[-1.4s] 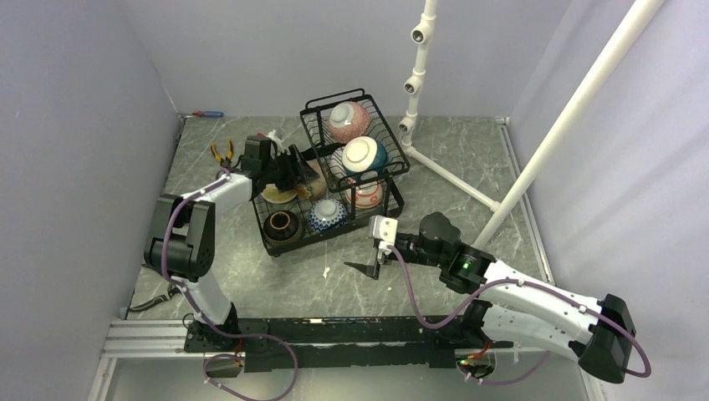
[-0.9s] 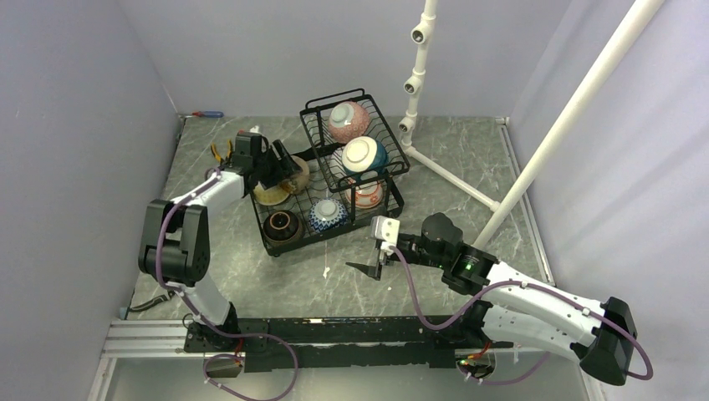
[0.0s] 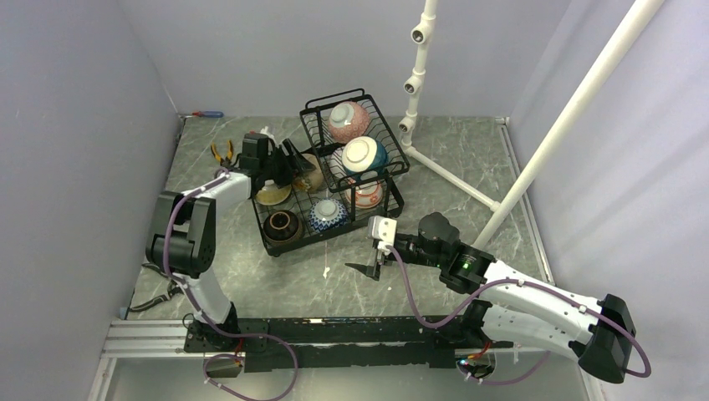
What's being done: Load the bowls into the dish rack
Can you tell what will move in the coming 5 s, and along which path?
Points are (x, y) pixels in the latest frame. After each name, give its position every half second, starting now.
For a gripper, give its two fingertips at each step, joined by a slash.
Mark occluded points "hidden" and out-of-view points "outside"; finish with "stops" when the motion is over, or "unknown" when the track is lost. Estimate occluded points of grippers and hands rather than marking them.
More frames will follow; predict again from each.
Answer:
robot's left gripper: (299, 177)/(314, 167) (307, 173)/(320, 163) (309, 173)/(321, 163) (305, 175)/(321, 164) (298, 181)/(318, 169) (290, 173)/(312, 164) (300, 176)/(320, 168) (273, 178)/(298, 171) (234, 212)/(262, 206) (224, 235)/(253, 226) (222, 223)/(253, 217)
robot's right gripper: (345, 263)/(352, 224) (346, 264)/(353, 225) (347, 264)/(354, 225) (346, 264)/(353, 225) (346, 264)/(353, 225) (346, 264)/(353, 225) (346, 265)/(352, 226) (348, 267)/(356, 228) (362, 274)/(377, 243) (374, 250)/(399, 229) (399, 223)/(427, 213)

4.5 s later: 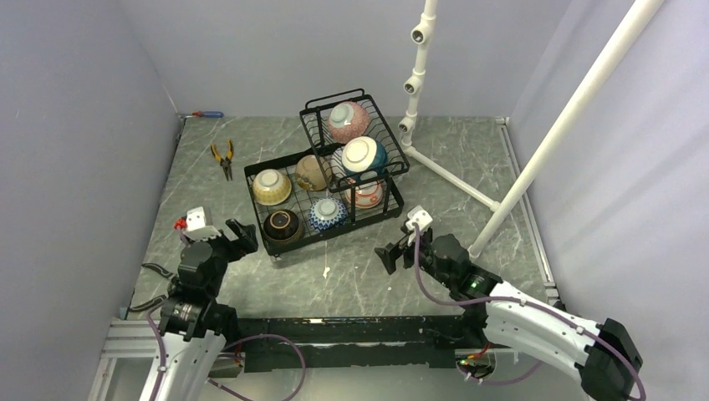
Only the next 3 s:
robot's left gripper: (223, 234)/(252, 225) (222, 222)/(253, 216) (217, 220)/(249, 215) (218, 215)/(249, 212) (218, 208)/(248, 205) (220, 210)/(250, 208) (219, 200)/(248, 199)
robot's right gripper: (376, 247)/(401, 227) (402, 221)/(430, 212) (427, 206)/(457, 204) (439, 209)/(471, 209) (444, 197)/(476, 197) stops

